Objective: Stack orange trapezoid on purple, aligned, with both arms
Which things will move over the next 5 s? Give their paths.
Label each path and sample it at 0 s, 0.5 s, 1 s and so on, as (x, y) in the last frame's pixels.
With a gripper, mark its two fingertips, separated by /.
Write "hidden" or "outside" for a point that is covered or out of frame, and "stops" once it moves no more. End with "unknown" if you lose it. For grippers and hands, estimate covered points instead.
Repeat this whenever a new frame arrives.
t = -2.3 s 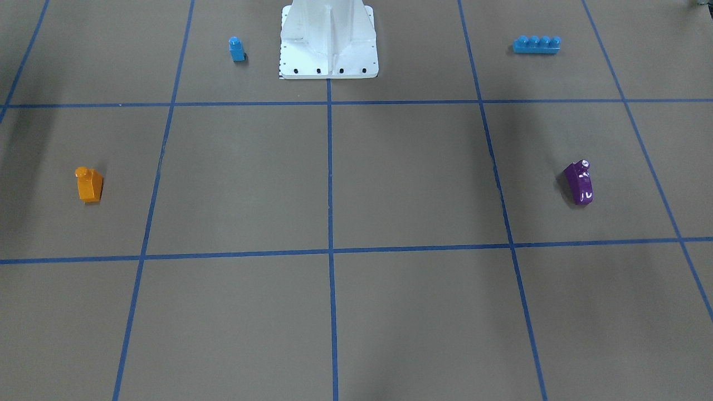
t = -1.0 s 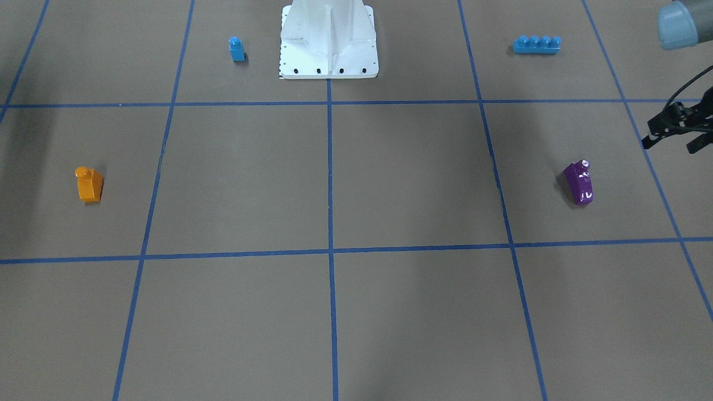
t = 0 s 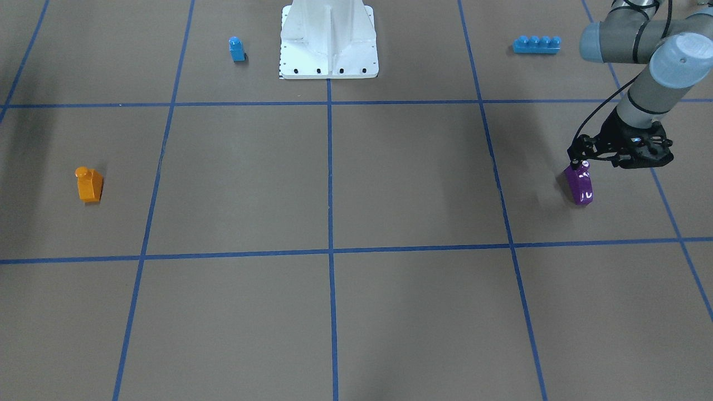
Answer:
purple trapezoid block: (579, 183) (579, 183) (578, 183) (557, 186) (481, 195) (404, 204) (363, 213) (331, 222) stops
robot's left gripper: (611, 166)/(573, 169) (596, 177)/(561, 178) (589, 176)/(562, 177) (576, 174)/(562, 173) (521, 181)/(507, 179) (414, 192)/(399, 187) (355, 215)/(342, 209) (342, 218)/(330, 210) (342, 216)/(330, 208) (348, 227)/(316, 206) (362, 229)/(325, 208)

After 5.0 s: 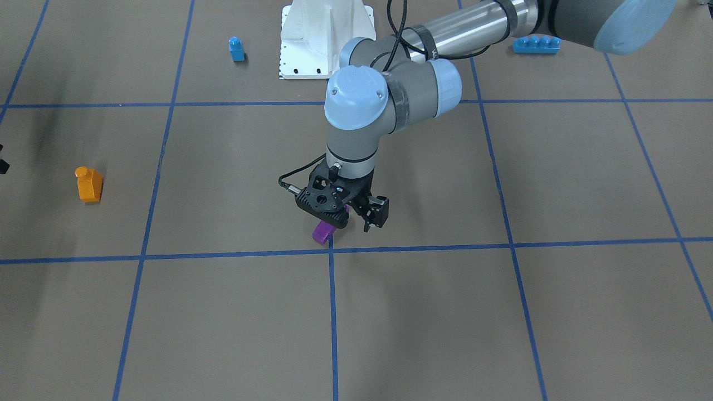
orange trapezoid block: (89, 185) (89, 185) (89, 185) (89, 185) (91, 184) (92, 184) (124, 186) (182, 192) (241, 197) (299, 203) (331, 206)
robot's left gripper: (365, 227)/(328, 207) (440, 198)/(395, 179) (489, 193)/(443, 174) (494, 193)/(448, 174) (498, 193)/(451, 174) (499, 191)/(452, 172) (516, 179)/(469, 161) (600, 187)/(551, 170) outside/(660, 174) outside/(700, 177) outside/(701, 177)
robot's right gripper: (6, 171)/outside (75, 169)/(34, 173) (103, 174)/(63, 178) (109, 184)/(70, 187) (107, 183)/(80, 186) (103, 179)/(89, 181) (119, 180)/(104, 181) (206, 184)/(190, 182) (312, 193)/(297, 188) (344, 200)/(331, 191) (345, 209)/(335, 199)

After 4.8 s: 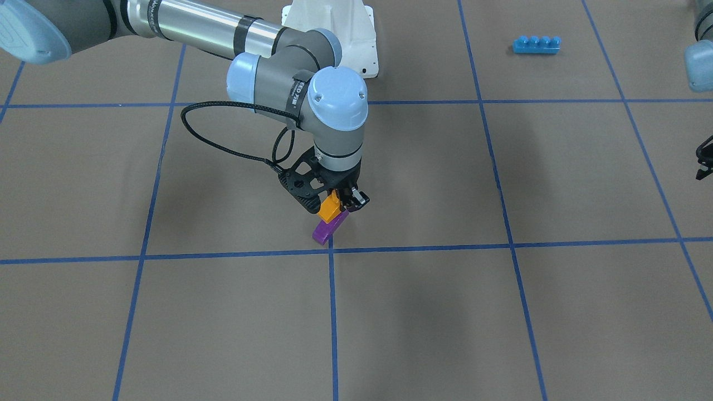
robot's left gripper: outside/(701, 177) outside/(701, 177) outside/(701, 177) outside/(701, 178) outside/(701, 179) outside/(701, 183) outside/(701, 183) outside/(702, 184) outside outside outside
robot's right gripper: (344, 207)/(333, 197) (345, 209)/(335, 199) (345, 207)/(335, 197) (341, 208)/(331, 199) (339, 209)/(329, 200) (341, 208)/(330, 199) (346, 213)/(328, 197) (349, 217)/(317, 192) (232, 208)/(190, 194) (8, 212)/outside outside

